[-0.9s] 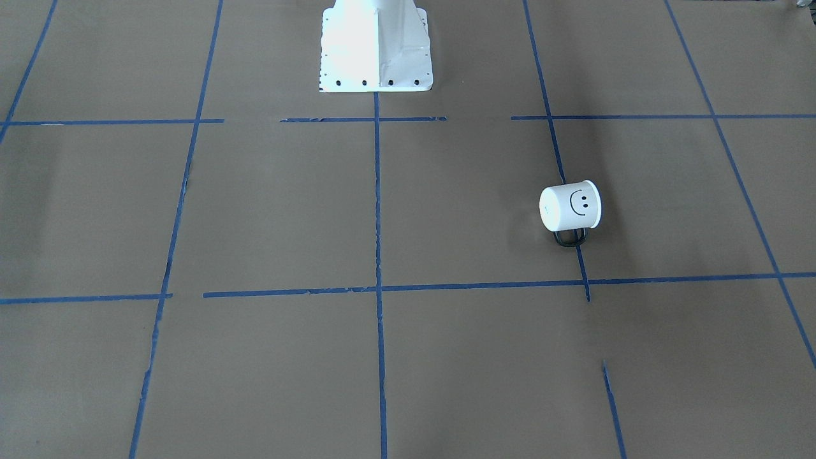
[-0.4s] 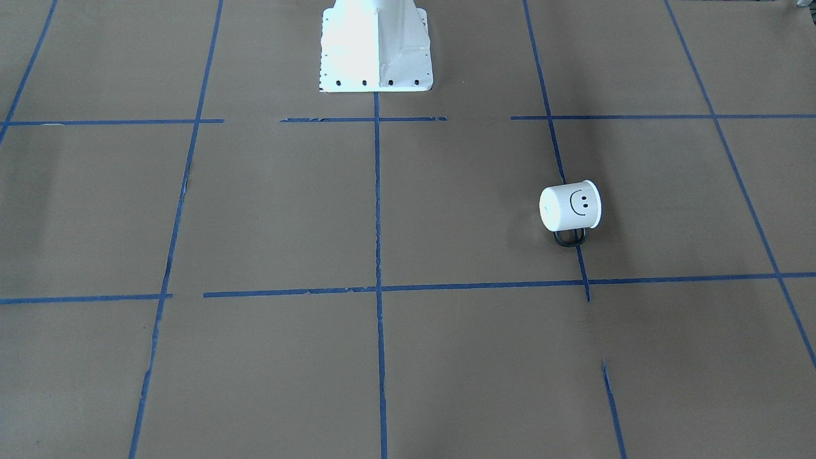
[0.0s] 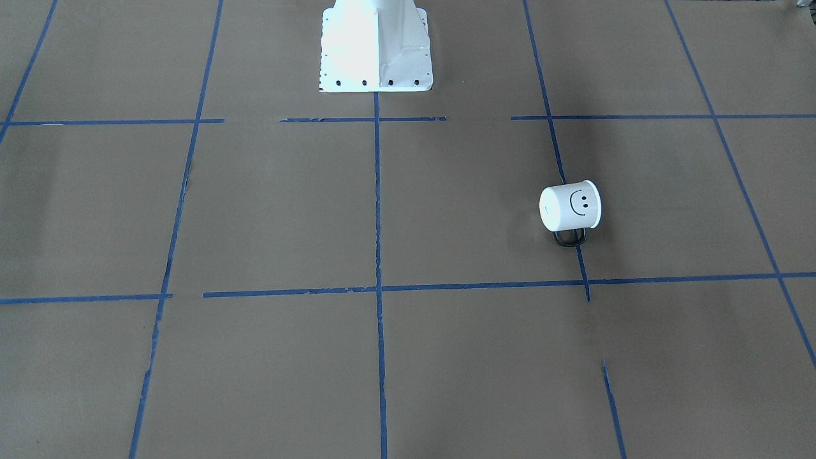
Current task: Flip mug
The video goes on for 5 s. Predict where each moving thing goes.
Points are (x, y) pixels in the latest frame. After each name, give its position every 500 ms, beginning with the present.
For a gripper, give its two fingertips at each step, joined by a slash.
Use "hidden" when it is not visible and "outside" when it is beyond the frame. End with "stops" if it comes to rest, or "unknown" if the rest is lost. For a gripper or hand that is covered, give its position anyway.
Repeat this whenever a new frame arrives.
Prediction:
white smiley mug with black handle: (570, 209) (570, 209) (570, 209) (570, 209) (570, 209) (559, 210) (542, 210) (510, 210) (449, 209) (407, 209) (392, 212)
robot's left gripper: outside outside/(775, 168) (707, 178)/(680, 175) (634, 197)/(622, 188) (594, 213)/(585, 202) (567, 207)/(563, 201) (544, 203)/(543, 202) (514, 201)/(513, 200) (436, 209)/(434, 210) (382, 207)/(379, 208) (370, 219)/(367, 220)

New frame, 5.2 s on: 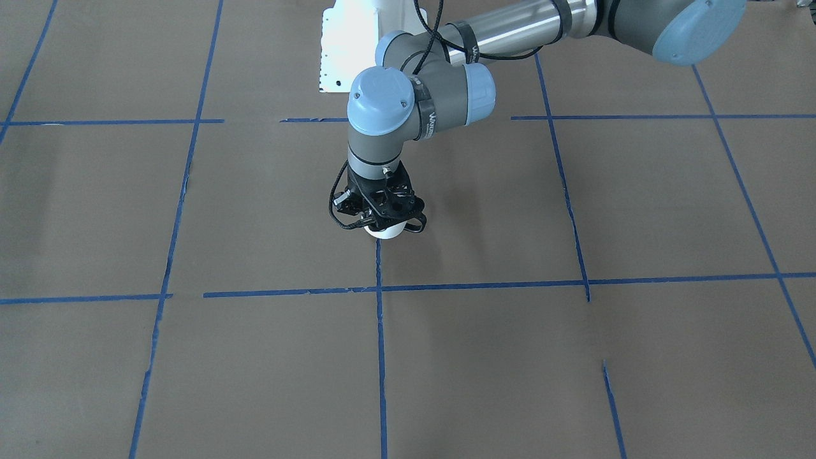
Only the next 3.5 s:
robot's left gripper: (370, 218)/(363, 221) (393, 200)/(349, 212) (542, 202)/(489, 204) (786, 218)/(723, 209) outside outside stops

